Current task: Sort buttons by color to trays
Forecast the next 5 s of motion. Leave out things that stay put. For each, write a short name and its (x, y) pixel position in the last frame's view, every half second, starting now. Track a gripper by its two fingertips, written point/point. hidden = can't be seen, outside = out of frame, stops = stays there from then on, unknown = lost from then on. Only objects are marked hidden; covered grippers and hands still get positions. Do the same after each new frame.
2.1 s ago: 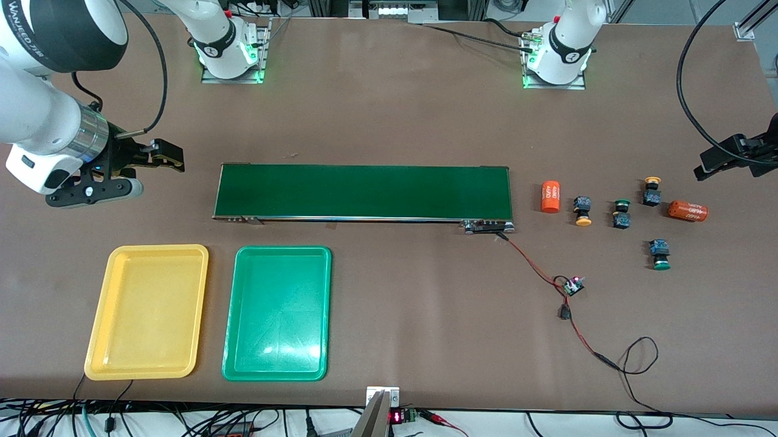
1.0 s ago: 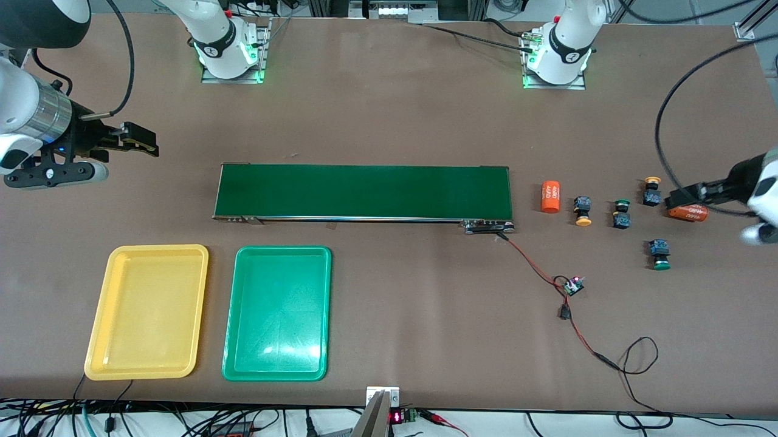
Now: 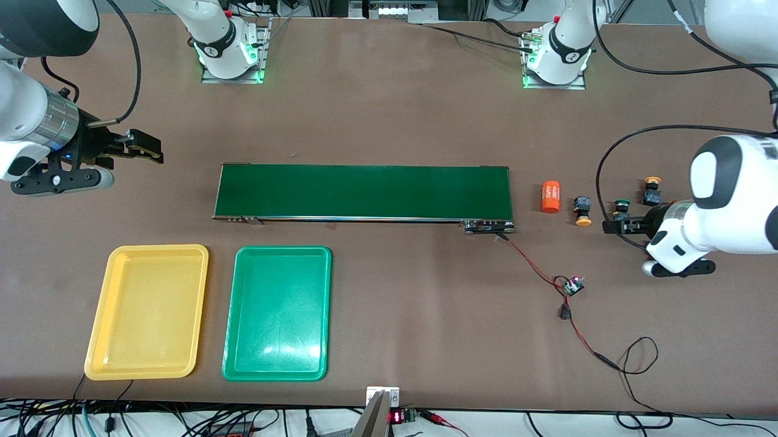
orange cylinder: (551, 197) (551, 197) (551, 197) (551, 197) (551, 197) (551, 197) (551, 197) (553, 198) (544, 197) (512, 188) (506, 187)
robot's left gripper: (604, 226)/(640, 224) (574, 227)/(607, 226) (552, 209)/(583, 211) (544, 200)/(574, 206) (542, 197)/(571, 203) (543, 196)/(567, 201) (544, 197)/(559, 200) (549, 200)/(564, 205) (539, 192)/(553, 203) (513, 181)/(520, 197) (507, 183)/(509, 200)
robot's right gripper: (114, 165)/(160, 160) (107, 179)/(154, 175) (105, 181)/(152, 177) (105, 181)/(152, 177) (106, 181)/(153, 177) (113, 182)/(160, 177) (123, 184)/(169, 179) (127, 190)/(173, 185) stops

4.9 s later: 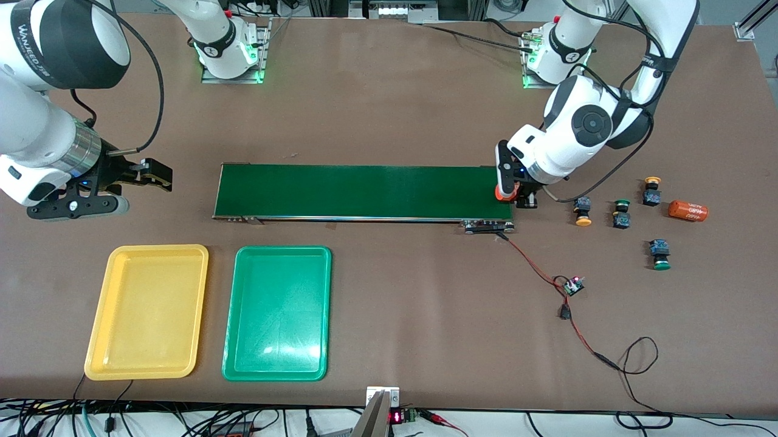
orange cylinder: (508, 188) (500, 185) (493, 183) (485, 184) (479, 185) (475, 184) (471, 183) (465, 183) (461, 183) (456, 183) (451, 183)
robot's left gripper: (511, 184)/(513, 201) (499, 179)/(499, 196) (493, 178)/(493, 195) (486, 176)/(487, 193) (488, 165)/(490, 197) (540, 183)/(553, 215) (577, 192)/(597, 222) (582, 196)/(612, 211) (580, 203)/(609, 209) (571, 203)/(599, 208) (568, 198)/(589, 202)

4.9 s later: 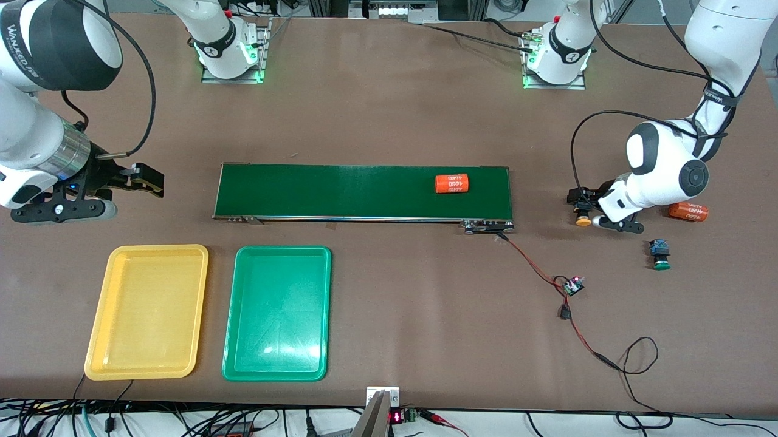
orange cylinder: (452, 183) (446, 183) (441, 183) (436, 183) (430, 183) (424, 183) (419, 183) (413, 183) (409, 183) (404, 183) (398, 183)
yellow push button: (582, 211) (582, 211) (584, 205) (546, 195) (504, 194) (495, 198) (490, 197) (485, 197) (480, 197) (475, 197) (469, 197)
robot's left gripper: (568, 200)/(594, 205) (572, 199)/(583, 201) (576, 193)/(589, 196) (533, 179)/(547, 182) (495, 178)/(508, 181) (486, 183)/(499, 185) (485, 188)/(515, 193) (576, 208)/(605, 206) (616, 216)/(648, 215) (612, 225)/(643, 228) (611, 225)/(640, 228)

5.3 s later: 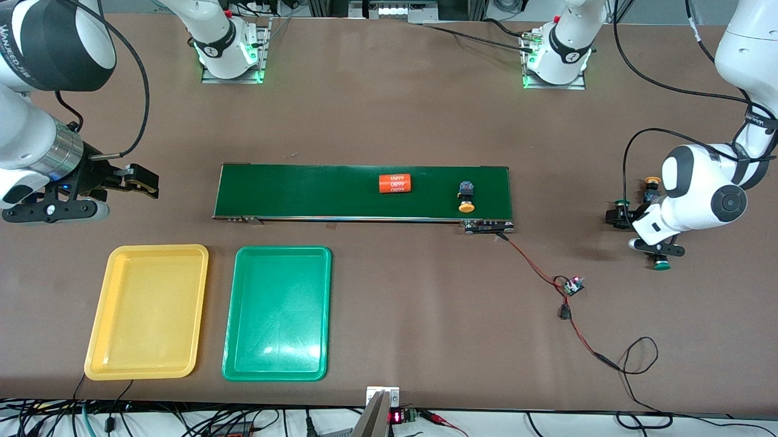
orange cylinder: (395, 183) (389, 183) (383, 183) (378, 183) (373, 183) (367, 183) (362, 183) (357, 183) (352, 183) (346, 183) (341, 183)
yellow push button: (466, 197) (460, 197) (455, 197) (450, 197) (444, 197) (439, 197) (433, 197) (428, 197) (422, 197) (417, 197) (411, 197)
green push button: (621, 214) (621, 214) (621, 214) (616, 212) (594, 205) (567, 200) (532, 196) (507, 193) (503, 194) (499, 194) (495, 194)
robot's left gripper: (607, 220)/(637, 225) (605, 215)/(633, 220) (613, 216)/(626, 219) (616, 216)/(630, 219) (591, 208)/(605, 211) (552, 202)/(566, 204) (512, 193)/(526, 194) (500, 194)/(514, 195) (491, 195)/(505, 196) (489, 197)/(507, 199) (524, 211)/(557, 211)
robot's right gripper: (107, 197)/(155, 194) (91, 199)/(137, 194) (99, 199)/(146, 193) (99, 199)/(147, 194) (111, 199)/(159, 192) (112, 199)/(159, 192) (111, 199)/(159, 192) (112, 199)/(159, 192) (111, 186)/(158, 179) (105, 165)/(153, 158) (113, 138)/(160, 131)

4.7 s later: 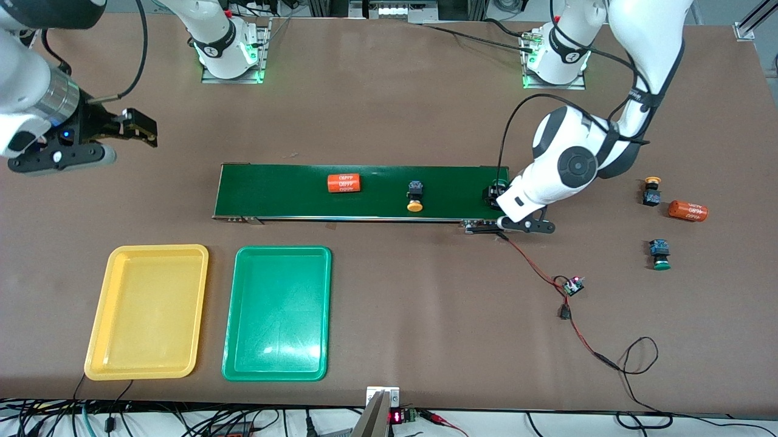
orange cylinder: (344, 183) (339, 183) (333, 183) (329, 182) (324, 182) (319, 182) (315, 182) (309, 182) (304, 182) (299, 182) (295, 182)
yellow push button: (415, 197) (409, 197) (405, 195) (399, 195) (395, 195) (390, 195) (385, 195) (380, 195) (375, 195) (369, 195) (364, 195)
green push button: (497, 194) (493, 194) (487, 194) (483, 194) (478, 194) (474, 194) (469, 194) (464, 194) (458, 193) (453, 193) (448, 193)
green push button: (660, 254) (660, 254) (660, 254) (660, 254) (660, 254) (660, 254) (659, 253) (648, 249) (636, 245) (624, 240) (597, 232)
robot's left gripper: (489, 201)/(516, 204) (561, 220)/(592, 215) (623, 235)/(654, 228) (646, 239)/(675, 234) (637, 240)/(667, 238) (644, 242)/(676, 244) (643, 243)/(672, 246) (648, 245)/(662, 247) (652, 241)/(668, 244) (615, 231)/(631, 233) (594, 225)/(609, 228)
robot's right gripper: (105, 150)/(153, 143) (127, 133)/(171, 126) (170, 130)/(210, 124) (208, 126)/(248, 121) (228, 126)/(266, 121) (241, 128)/(279, 123) (254, 126)/(291, 123) (261, 133)/(297, 131) (273, 137)/(308, 137) (296, 137)/(330, 137) (308, 140)/(342, 140)

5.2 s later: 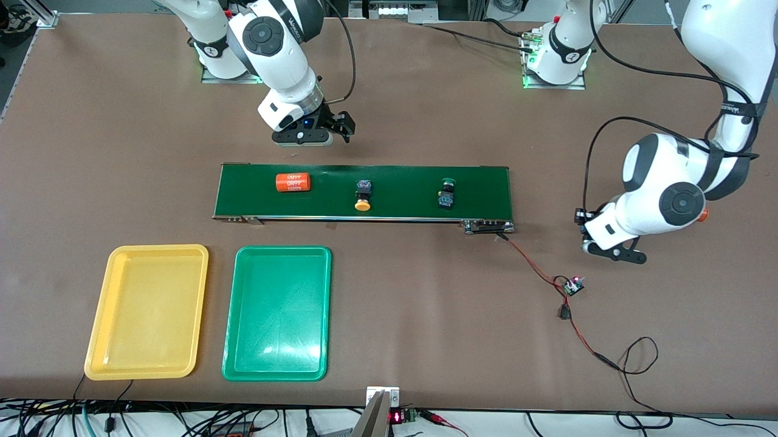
orange cylinder: (293, 182) (288, 182) (284, 182) (279, 182) (275, 182) (270, 182) (265, 182) (260, 182) (256, 181) (252, 181) (248, 181)
yellow push button: (362, 195) (359, 195) (353, 195) (349, 195) (344, 195) (340, 195) (335, 195) (331, 195) (326, 195) (322, 195) (319, 195)
green push button: (446, 193) (441, 193) (437, 193) (432, 193) (428, 193) (423, 193) (419, 193) (415, 193) (410, 193) (405, 193) (401, 193)
green push button: (588, 229) (562, 222) (539, 215) (522, 207) (506, 199) (498, 196) (493, 194) (489, 194) (484, 194) (480, 194) (475, 194)
robot's left gripper: (580, 222)/(595, 225) (550, 213)/(564, 216) (529, 204)/(543, 206) (506, 192)/(519, 194) (496, 187)/(509, 189) (489, 183)/(502, 186) (485, 182)/(512, 187) (533, 188)/(565, 190) (583, 198)/(616, 197) (621, 206)/(651, 203) (637, 212)/(669, 211)
robot's right gripper: (312, 140)/(346, 140) (316, 146)/(349, 146) (318, 154)/(350, 153) (316, 163)/(348, 161) (313, 170)/(346, 168) (305, 173)/(338, 172) (306, 175)/(340, 175) (306, 184)/(339, 185) (309, 188)/(342, 190) (307, 190)/(340, 191) (311, 193)/(331, 194)

